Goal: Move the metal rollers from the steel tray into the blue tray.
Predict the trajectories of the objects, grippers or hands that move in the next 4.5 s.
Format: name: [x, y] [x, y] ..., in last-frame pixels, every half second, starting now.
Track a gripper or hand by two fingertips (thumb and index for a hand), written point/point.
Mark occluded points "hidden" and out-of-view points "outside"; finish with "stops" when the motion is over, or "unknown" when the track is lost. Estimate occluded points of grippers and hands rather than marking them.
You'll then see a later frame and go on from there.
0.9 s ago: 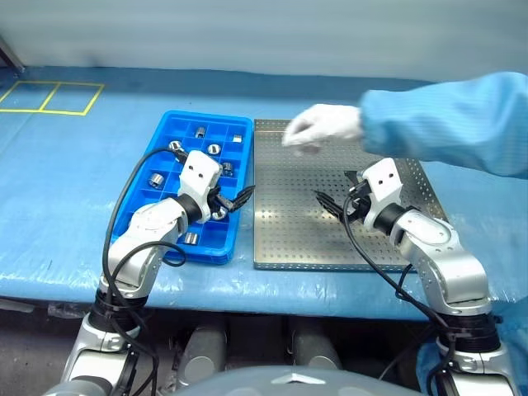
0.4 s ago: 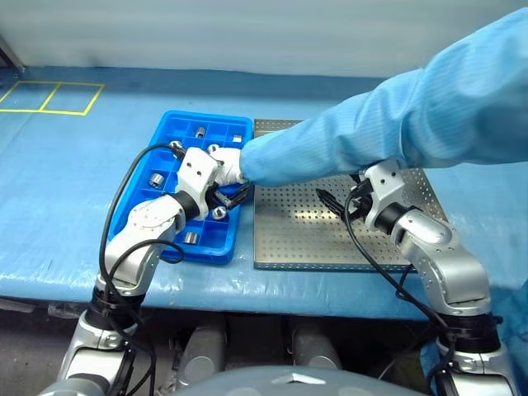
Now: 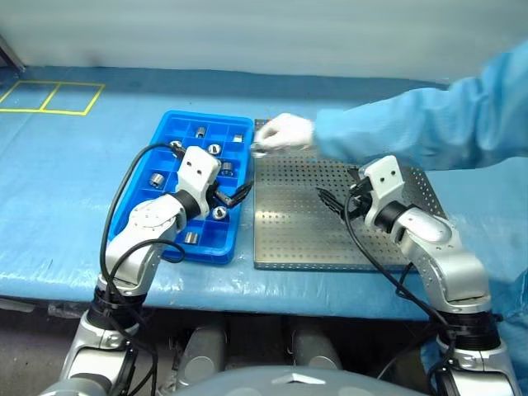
metal roller: [259, 150] [330, 204] [330, 204] [329, 203] [332, 203] [284, 166] [237, 169] [220, 178] [216, 183] hidden
left gripper: [253, 181]/[224, 163] [259, 186]/[231, 167] [280, 208]/[255, 181] [289, 219]/[266, 192] [282, 219]/[258, 194] [237, 202]/[206, 182] [213, 209]/[181, 192] [211, 209]/[179, 193] [234, 200]/[204, 181] [251, 192]/[223, 172]
right gripper: [316, 187]/[346, 169] [323, 196]/[350, 177] [319, 206]/[346, 189] [309, 204]/[338, 191] [319, 202]/[335, 193] [269, 168]/[288, 158] [225, 175]/[243, 162] [205, 169]/[226, 153] [259, 175]/[284, 158] [301, 191]/[326, 173]
white-gloved human hand: [264, 153]/[252, 146] [333, 196]/[313, 194] [512, 196]/[497, 178] [512, 230]/[498, 200] [512, 230]/[498, 200] [514, 233]/[502, 202] outside outside outside outside

